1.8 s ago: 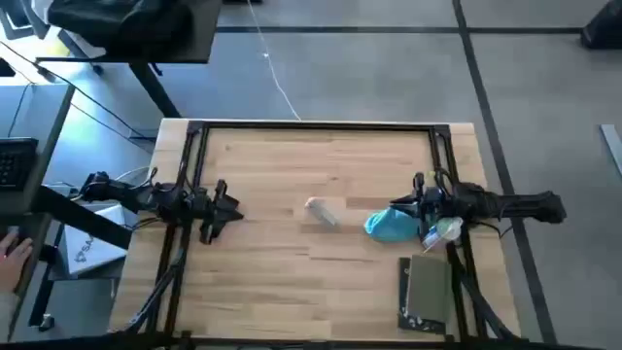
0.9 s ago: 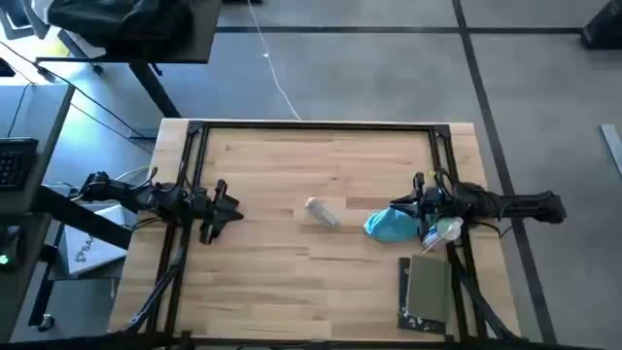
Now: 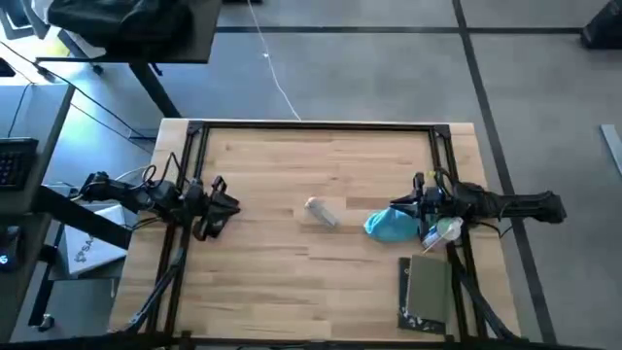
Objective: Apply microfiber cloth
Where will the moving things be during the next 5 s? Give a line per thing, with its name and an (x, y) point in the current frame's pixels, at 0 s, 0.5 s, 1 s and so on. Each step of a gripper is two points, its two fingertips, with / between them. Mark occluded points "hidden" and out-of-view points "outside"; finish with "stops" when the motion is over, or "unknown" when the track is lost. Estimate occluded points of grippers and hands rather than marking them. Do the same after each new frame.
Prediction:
smartphone with pink case: (218, 218) (218, 218) (218, 218) (218, 218) (218, 218) (218, 218) (218, 218) (218, 218) (225, 220) (261, 229) (276, 234)
left gripper: (241, 210)/(239, 202) (253, 210)/(251, 198) (264, 210)/(264, 193) (273, 201)/(270, 183) (252, 205)/(244, 190) (237, 213)/(222, 201) (234, 220)/(213, 206) (231, 221)/(210, 208) (234, 223)/(216, 211) (264, 237)/(251, 221) (277, 243)/(267, 226)
right gripper: (390, 202)/(391, 206) (390, 201)/(391, 205) (390, 200)/(391, 204) (390, 199)/(391, 203) (402, 202)/(403, 208) (404, 201)/(405, 206) (403, 200)/(405, 205) stops

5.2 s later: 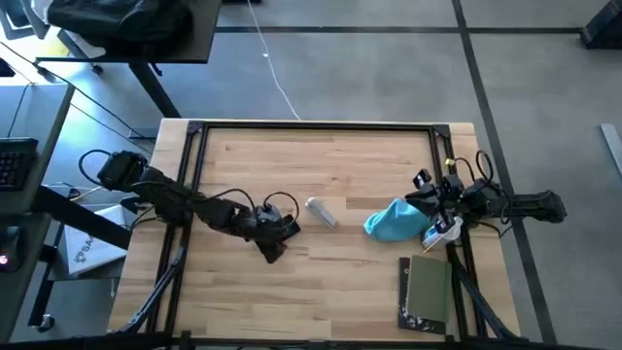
smartphone with pink case: (277, 234) (277, 234) (276, 233) (275, 232) (274, 231) (274, 230) (274, 231) (274, 231) (275, 233) (275, 232) (290, 244)
left gripper: (278, 243)/(268, 227) (277, 243)/(267, 227) (277, 242)/(267, 226) (277, 241)/(267, 225) (277, 240)/(266, 225) (277, 240)/(266, 225) (277, 241)/(266, 225) (277, 241)/(266, 226) (278, 243)/(267, 227) (278, 242)/(267, 227) (290, 255)/(279, 239)
right gripper: (404, 196)/(406, 200) (404, 196)/(406, 200) (404, 192)/(405, 196) (403, 188)/(404, 192) (403, 187)/(404, 192) (402, 187)/(403, 192) (402, 186)/(403, 192) (400, 185)/(402, 193) (400, 185)/(402, 193) (387, 193)/(389, 202) (378, 194)/(379, 203)

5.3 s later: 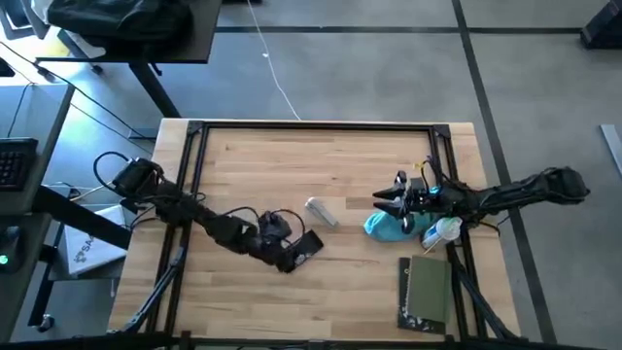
smartphone with pink case: (299, 251) (300, 250) (300, 250) (300, 250) (301, 250) (302, 250) (302, 249) (304, 251) (305, 253) (307, 252) (311, 243)
left gripper: (296, 263)/(286, 247) (296, 265)/(284, 247) (295, 266)/(283, 247) (296, 263)/(285, 246) (298, 261)/(288, 245) (300, 259)/(290, 244) (300, 259)/(290, 244) (301, 258)/(294, 245) (302, 258)/(299, 248) (305, 256)/(303, 248) (307, 248)/(305, 242)
right gripper: (372, 194)/(373, 204) (371, 195)/(372, 205) (370, 196)/(371, 206) (370, 196)/(370, 206) (369, 196)/(370, 206) (369, 196)/(369, 206) (369, 196)/(369, 206) (369, 196)/(369, 207) (369, 198)/(369, 208) (361, 209)/(361, 220) (341, 220)/(342, 231)

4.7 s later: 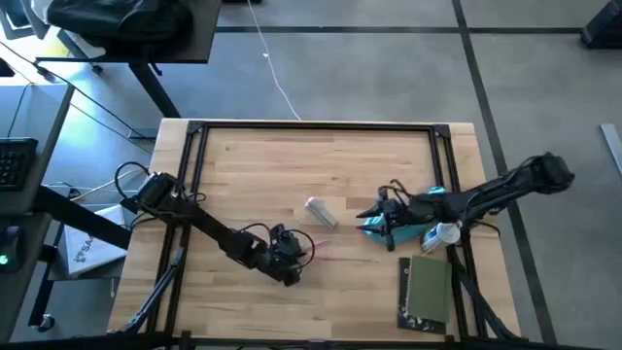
smartphone with pink case: (307, 251) (314, 239) (318, 232) (317, 231) (321, 228) (325, 229) (325, 228) (325, 223) (325, 219) (307, 211) (289, 205)
left gripper: (306, 255)/(304, 248) (308, 245)/(306, 239) (315, 239)/(309, 232) (319, 237)/(313, 227) (328, 234)/(323, 218) (334, 231)/(331, 215) (336, 229)/(333, 214) (334, 225)/(331, 213) (332, 220)/(330, 212) (314, 207)/(312, 200) (294, 195)/(294, 191)
right gripper: (356, 216)/(356, 227) (334, 222)/(335, 233) (327, 224)/(328, 234) (326, 224)/(327, 232) (323, 224)/(325, 230) (320, 226)/(321, 231) (321, 224)/(322, 231) (324, 222)/(325, 230) (326, 219)/(328, 230) (338, 215)/(341, 228) (364, 208)/(367, 221)

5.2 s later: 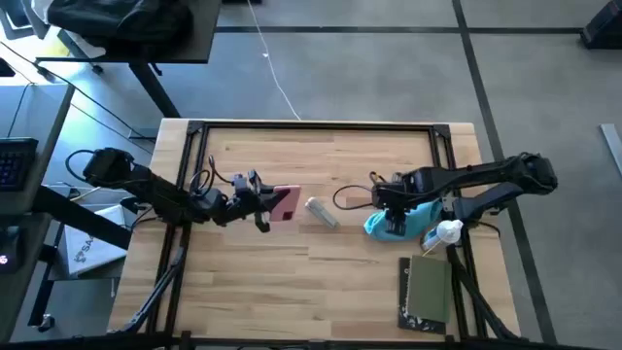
blue microfiber cloth: (402, 218) (402, 218) (398, 216) (395, 203) stops
white spray bottle: (442, 234) (442, 234) (442, 234) (442, 234) (442, 234) (442, 234) (442, 234) (442, 234) (441, 233) (428, 229) (391, 201)
left gripper: (289, 193)/(290, 190) (290, 189)/(291, 185) (293, 187)/(294, 183) (293, 184)/(294, 180) (292, 191)/(293, 187) (289, 188)/(290, 184) (287, 184)/(288, 180) (287, 184)/(288, 180) (287, 184)/(288, 180) (286, 182)/(286, 178) (285, 177)/(286, 173)
right gripper: (377, 204)/(380, 217) (392, 207)/(395, 220) (388, 210)/(390, 216) (390, 187)/(392, 195) (421, 202)/(426, 216) (438, 225)/(450, 238) (442, 222)/(454, 238) (443, 223)/(454, 238) (443, 224)/(452, 237) (429, 220)/(437, 233) (391, 192)/(398, 204)

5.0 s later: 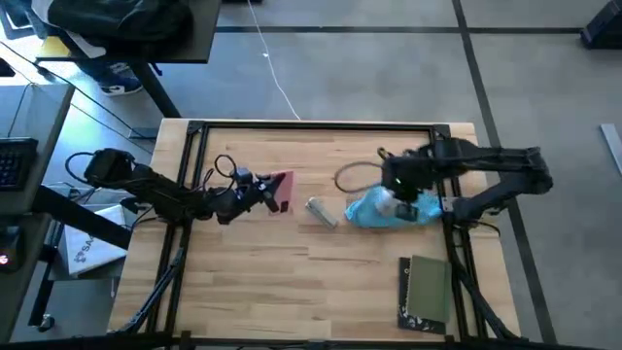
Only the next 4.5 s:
smartphone with pink case: (280, 193) (284, 178) (287, 153) (284, 137) (293, 135) (297, 132) (295, 130) (298, 132) (309, 130) (318, 126)
white spray bottle: (391, 201) (367, 176) (359, 180) (353, 197) (346, 182) stops
left gripper: (285, 177)/(286, 173) (289, 163)/(289, 159) (291, 138)/(291, 135) (286, 120)/(285, 116) (296, 118)/(296, 114) (300, 116)/(300, 112) (298, 114)/(298, 110) (300, 116)/(300, 112) (311, 115)/(311, 111) (322, 112)/(322, 108)
right gripper: (391, 192)/(398, 204) (364, 166)/(375, 175) (354, 170)/(367, 178) (347, 187)/(362, 194) (340, 173)/(355, 180) (346, 170)/(362, 180) (366, 164)/(382, 174) (365, 174)/(382, 180) (366, 175)/(383, 180) (369, 173)/(387, 178)

